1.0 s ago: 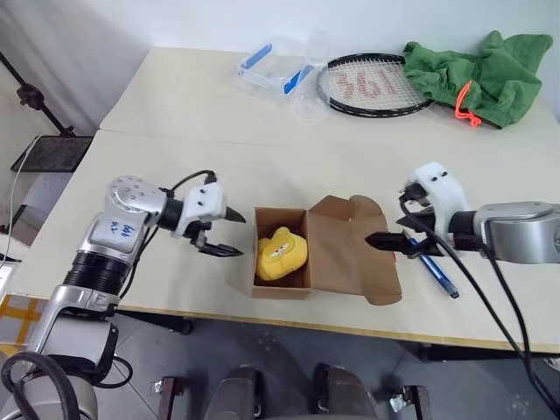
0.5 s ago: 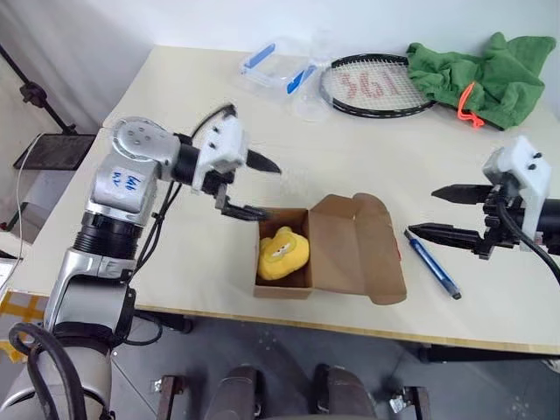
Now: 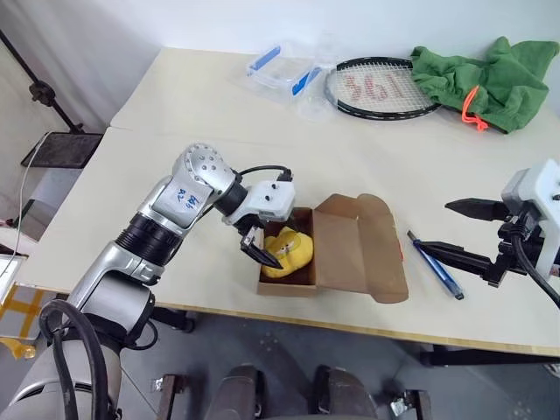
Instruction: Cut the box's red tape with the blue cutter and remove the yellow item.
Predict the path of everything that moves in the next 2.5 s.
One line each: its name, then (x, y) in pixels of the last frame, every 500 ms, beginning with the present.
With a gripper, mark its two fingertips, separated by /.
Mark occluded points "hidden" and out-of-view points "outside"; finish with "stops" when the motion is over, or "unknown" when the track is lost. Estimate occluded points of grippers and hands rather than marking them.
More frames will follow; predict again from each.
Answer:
yellow plush toy: (283, 254) (287, 250) (316, 228) (268, 214) (221, 201) (184, 191)
left gripper: (298, 231)/(283, 269) (292, 236)/(285, 254) (316, 211)/(313, 227) (262, 189)/(268, 211) (207, 167)/(223, 196) (165, 157)/(186, 193)
right gripper: (444, 206)/(416, 243) (453, 210)/(421, 246) (451, 207)/(423, 247) (445, 194)/(422, 233) (439, 181)/(421, 220) (437, 169)/(422, 207)

